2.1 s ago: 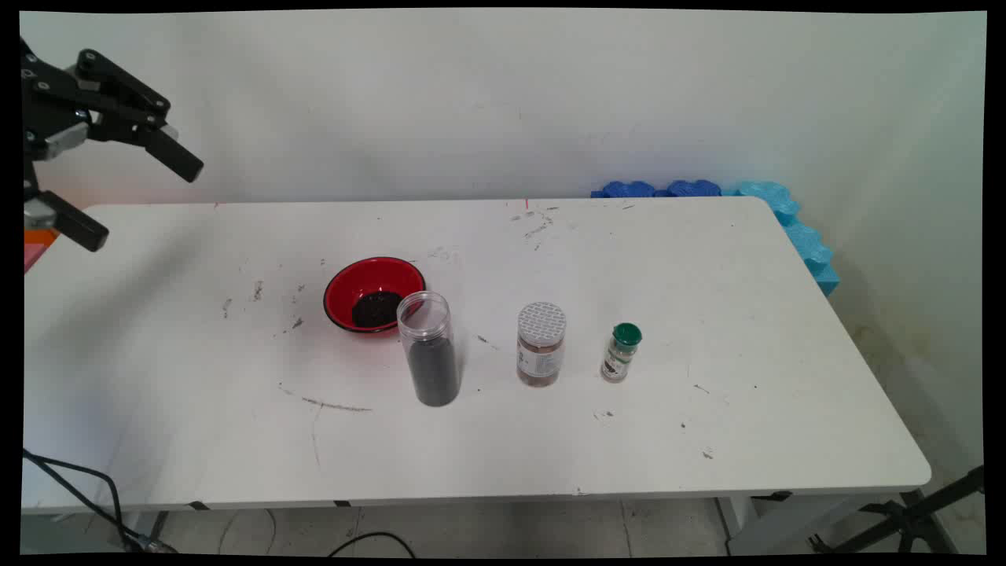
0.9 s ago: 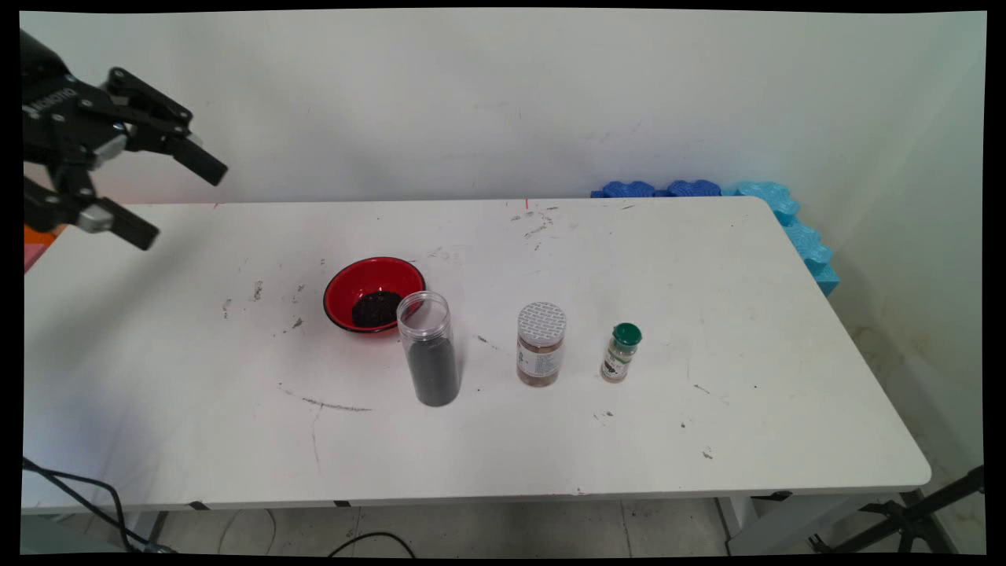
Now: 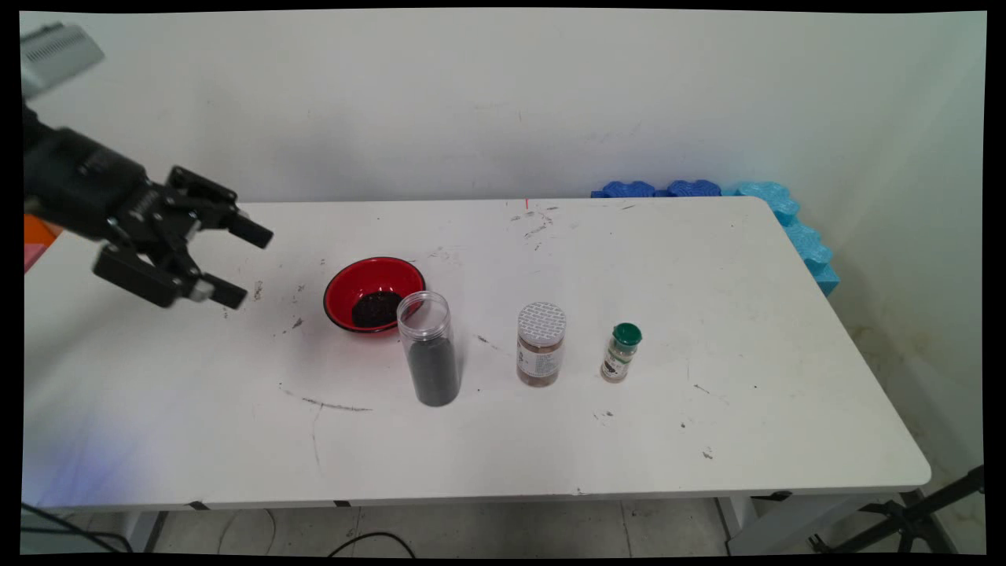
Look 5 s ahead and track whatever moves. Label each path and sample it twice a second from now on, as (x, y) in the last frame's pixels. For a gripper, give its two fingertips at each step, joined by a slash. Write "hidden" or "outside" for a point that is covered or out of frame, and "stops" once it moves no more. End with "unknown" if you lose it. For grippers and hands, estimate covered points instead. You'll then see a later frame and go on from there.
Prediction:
tall clear jar of dark grains: (429, 349) (429, 349) (429, 349) (429, 349) (429, 349) (430, 349) (431, 349) (417, 343) (393, 321) (366, 299) (347, 285)
black robot gripper: (241, 300)/(269, 241) (292, 334)/(310, 276) (340, 354)/(352, 296) (380, 362)/(387, 306) (406, 365)/(410, 311) (418, 362)/(419, 315) (431, 358)/(428, 320) (421, 350)/(418, 314) (396, 329)/(393, 291) (366, 308)/(363, 267) (346, 295)/(344, 254)

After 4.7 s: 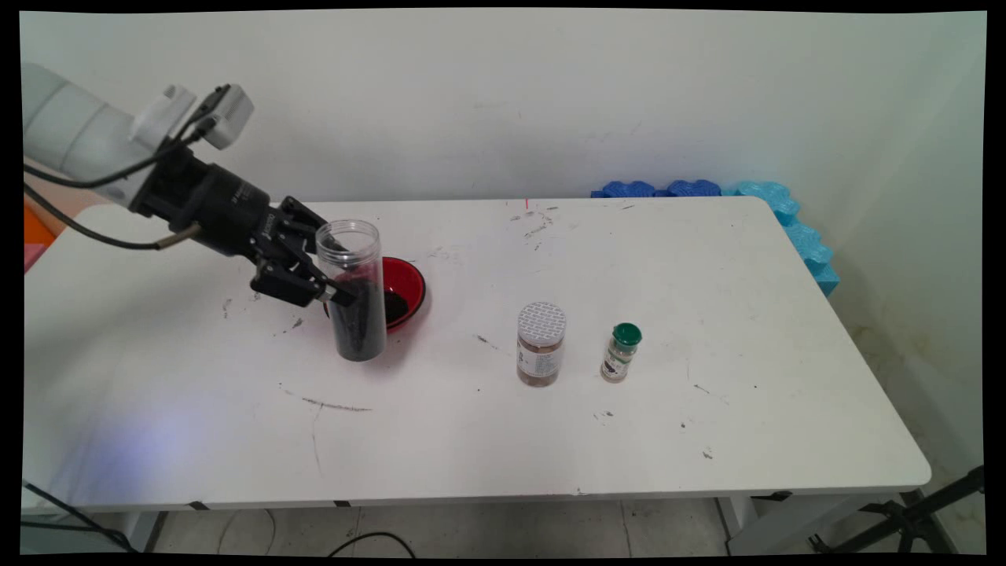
tall clear jar of dark grains: (354, 291) (342, 281) (336, 283) (329, 287) (323, 295) (328, 297) (339, 295) (352, 291) (365, 283) (375, 272) (386, 259)
black robot gripper: (352, 300)/(349, 258) (340, 290)/(340, 250) (338, 284)/(336, 255) (336, 278)/(331, 262) (333, 277)/(326, 274) (341, 272)/(318, 284) (351, 263)/(319, 288) (362, 253)/(324, 288) (373, 244)/(335, 284) (379, 236)/(347, 278) (386, 226)/(361, 271)

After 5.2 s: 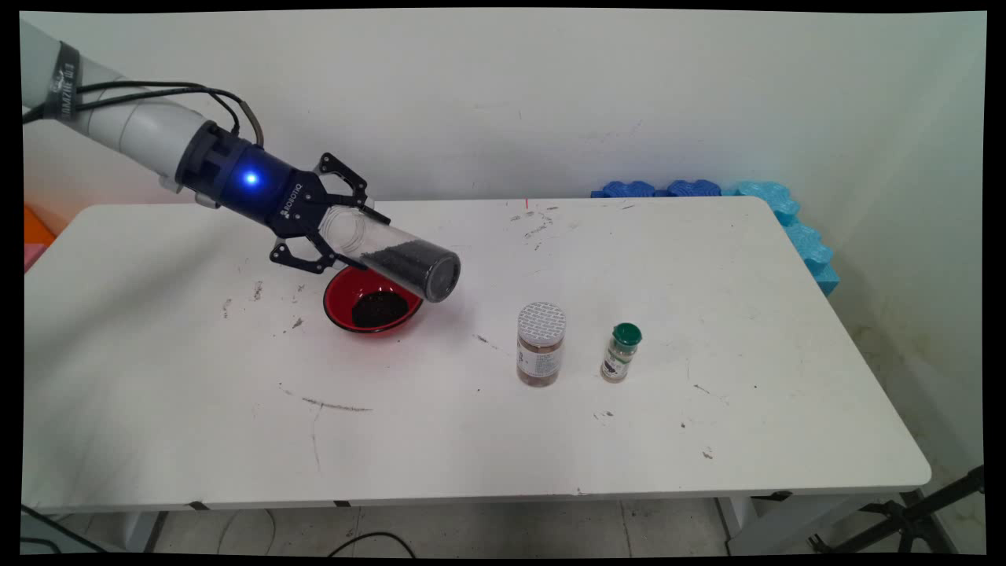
tall clear jar of dark grains: (390, 255) (398, 245) (404, 234) (407, 228) (410, 221) (412, 215) (412, 211) (414, 207) (421, 200) (426, 196) (429, 195)
black robot gripper: (388, 222)/(366, 269) (395, 213)/(374, 262) (399, 204)/(379, 255) (400, 199)/(381, 250) (400, 194)/(383, 245) (400, 190)/(385, 240) (398, 187)/(387, 236) (400, 184)/(390, 232) (406, 180)/(399, 229) (410, 178)/(404, 226) (414, 176)/(409, 225)

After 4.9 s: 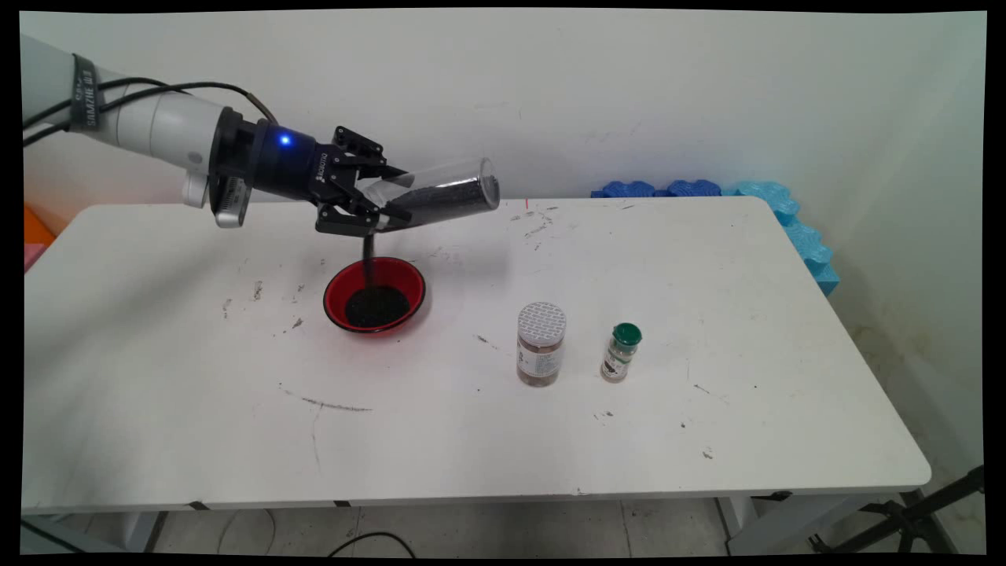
tall clear jar of dark grains: (429, 195) (431, 193) (432, 195) (431, 198) (429, 203) (425, 209) (422, 217) (419, 224) (416, 229) stops
black robot gripper: (413, 176)/(409, 225) (415, 176)/(410, 225) (416, 177)/(410, 226) (415, 179)/(408, 228) (413, 181)/(406, 231) (413, 185)/(402, 235) (413, 189)/(399, 241) (413, 194)/(397, 244) (411, 197)/(393, 245) stops

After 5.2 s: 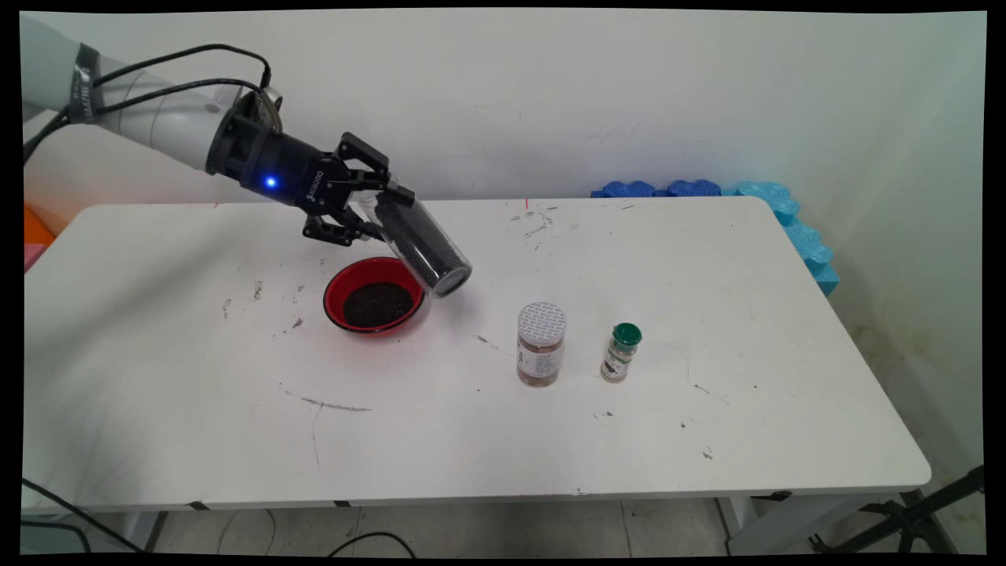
tall clear jar of dark grains: (413, 234) (412, 234) (411, 234) (413, 232) (421, 225) (439, 213) (456, 206) (464, 203) (465, 212) (466, 234) (464, 251)
black robot gripper: (412, 201)/(390, 239) (413, 206)/(394, 231) (414, 210)/(399, 223) (419, 217)/(408, 215) (426, 220)/(420, 204) (442, 213)/(437, 190) (461, 212)/(454, 184) (468, 210)/(462, 181) (470, 220)/(464, 190) (471, 241)/(465, 210) (470, 259)/(464, 228)

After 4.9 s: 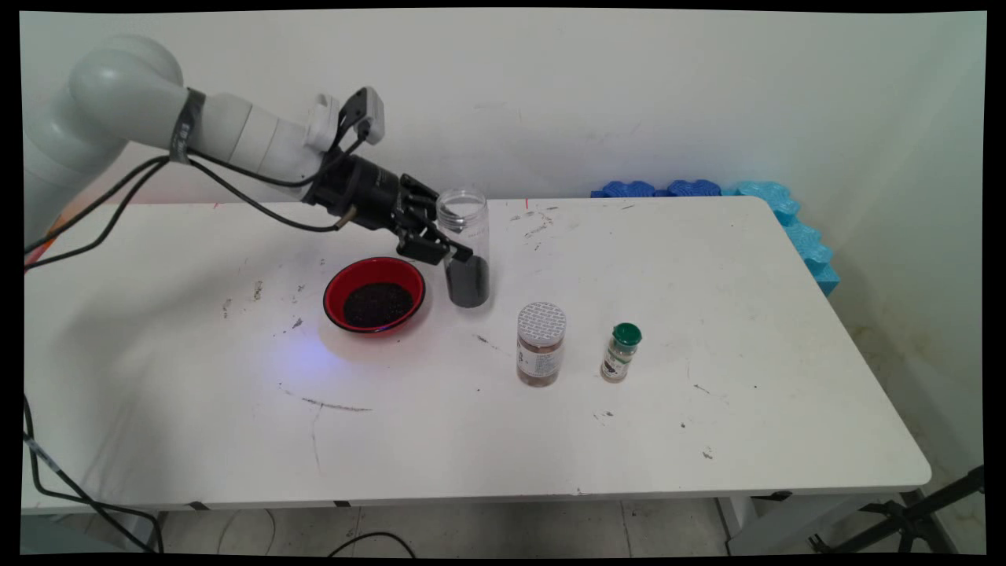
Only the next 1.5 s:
tall clear jar of dark grains: (464, 248) (465, 259) (469, 266) (472, 270)
black robot gripper: (470, 256)/(464, 225) (470, 267)/(465, 235) (475, 274)/(469, 242) (478, 278)/(472, 247)

